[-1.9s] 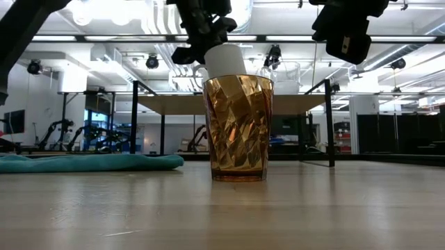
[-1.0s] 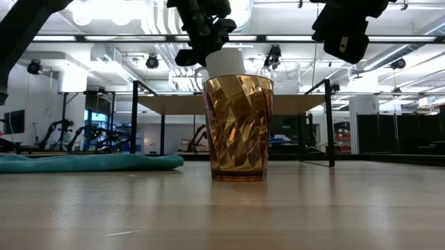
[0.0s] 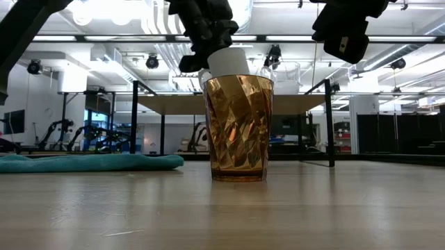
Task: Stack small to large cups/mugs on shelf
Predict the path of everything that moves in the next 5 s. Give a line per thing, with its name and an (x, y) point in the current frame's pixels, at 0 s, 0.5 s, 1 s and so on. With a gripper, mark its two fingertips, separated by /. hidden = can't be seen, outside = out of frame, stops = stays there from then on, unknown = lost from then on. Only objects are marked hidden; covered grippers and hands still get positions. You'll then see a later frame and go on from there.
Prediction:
robot's left gripper: (223, 78)/(224, 77) (228, 73)/(228, 72) (228, 72)/(229, 71) (229, 71)/(230, 70) (230, 71)/(233, 68) (230, 72)/(233, 69) (229, 74)/(232, 70) (227, 75)/(230, 72) (226, 75)/(229, 72) (227, 63)/(229, 59) (209, 19)/(211, 13)
robot's right gripper: (315, 31)/(314, 37) (286, 43)/(288, 47) (261, 19)/(263, 22) (256, 22)/(258, 25) (254, 21)/(255, 24) (247, 37)/(249, 40) (240, 41)/(242, 44) (241, 28)/(242, 31) (240, 24)/(242, 27) (240, 21)/(242, 24) outside

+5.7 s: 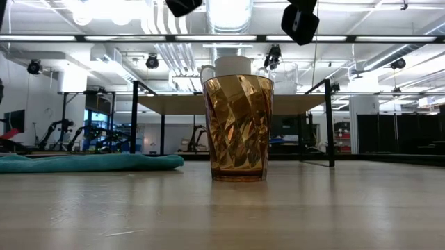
amber faceted tumbler: (238, 127) (238, 127) (238, 127) (238, 127) (238, 127) (237, 127) (234, 126) (234, 114) (201, 37) (180, 46) (174, 55)
robot's left gripper: (192, 4)/outside (214, 19)/(208, 11) (225, 55)/(219, 49) (228, 60)/(221, 53) (225, 72)/(219, 66) (228, 95)/(222, 91) (230, 104)/(225, 99) (236, 85)/(236, 85) (199, 9)/(199, 9) (179, 16)/(179, 16) (178, 49)/(178, 49)
robot's right gripper: outside outside (284, 5)/(283, 14) (285, 6)/(284, 14) outside outside outside outside stops

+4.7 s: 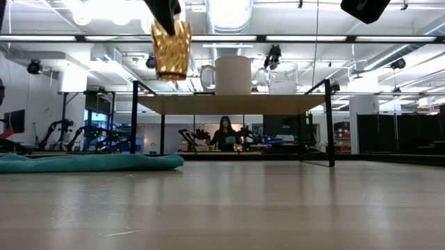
amber faceted tumbler: (172, 50) (175, 58) (179, 67) (178, 71) stops
robot's left gripper: (175, 34)/(175, 34) (179, 54)/(179, 54) (187, 55)/(187, 55) (181, 63)/(181, 62) (181, 63)/(181, 62) (181, 61)/(181, 59) (192, 30)/(192, 27) (232, 11)/(232, 7) (253, 40)/(254, 37) (253, 51)/(254, 49) (253, 58)/(255, 56)

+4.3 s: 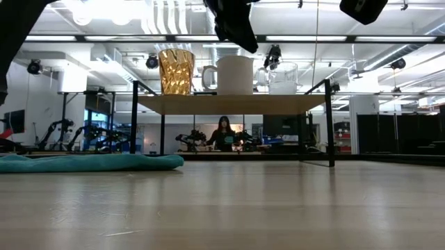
robot's left gripper: (254, 48)/(256, 46) (251, 59)/(253, 58) (253, 59)/(255, 58) (251, 61)/(253, 60) (263, 15)/(264, 9) outside outside outside outside outside (99, 2)/outside

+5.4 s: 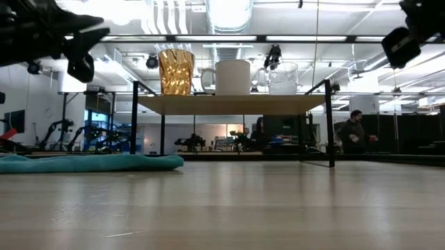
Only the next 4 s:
robot's left gripper: (105, 26)/(100, 18) (106, 30)/(101, 22) (107, 37)/(102, 29) stops
robot's right gripper: outside (411, 9)/(403, 15) (409, 21)/(402, 27) stops

